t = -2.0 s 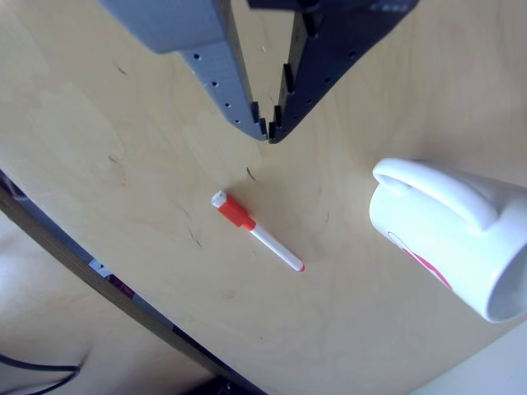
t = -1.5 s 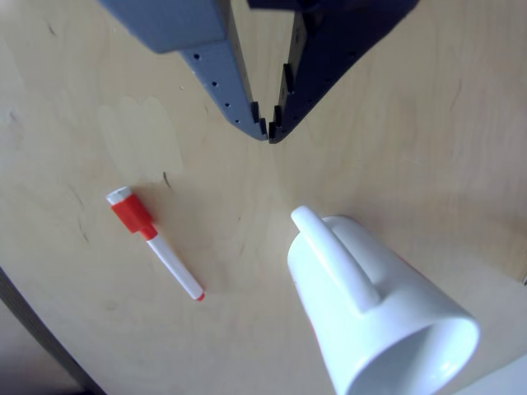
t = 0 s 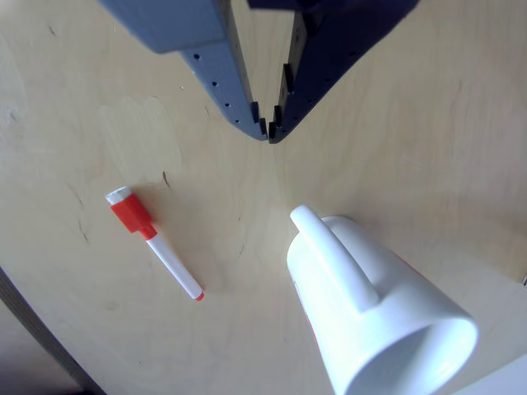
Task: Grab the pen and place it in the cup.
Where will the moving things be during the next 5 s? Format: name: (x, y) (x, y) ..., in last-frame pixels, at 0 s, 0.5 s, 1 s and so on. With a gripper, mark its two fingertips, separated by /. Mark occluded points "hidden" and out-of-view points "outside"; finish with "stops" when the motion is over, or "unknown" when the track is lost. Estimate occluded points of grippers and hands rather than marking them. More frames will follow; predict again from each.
white marker pen with red cap: (156, 244) (160, 243) (179, 235) (192, 205) (196, 183) (221, 156) (230, 149) (229, 147) (212, 173) (214, 163) (241, 141)
gray and black robot gripper: (265, 139)/(272, 142) (257, 140)/(272, 142) (187, 134)/(272, 142) (31, 96)/(272, 142) (28, 94)/(272, 142) (27, 94)/(272, 142) (27, 94)/(272, 142) (27, 95)/(272, 142) (56, 107)/(272, 142) (110, 126)/(272, 142) (210, 142)/(272, 142)

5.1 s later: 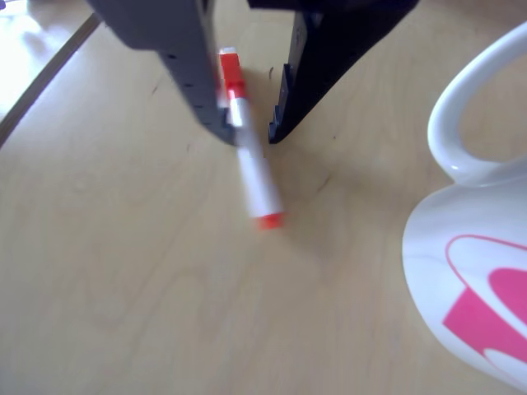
white marker pen with red cap: (248, 138) (261, 138) (261, 138) (261, 138) (261, 138) (261, 138) (261, 138) (261, 138) (264, 121) (270, 91) (275, 62)
gray and black robot gripper: (234, 144)/(272, 142) (249, 142)/(273, 142) (249, 142)/(273, 142) (249, 142)/(273, 142) (249, 142)/(273, 142) (249, 142)/(273, 142) (249, 142)/(273, 142) (249, 142)/(273, 142) (235, 143)/(272, 142) (210, 143)/(272, 142) (185, 143)/(272, 142)

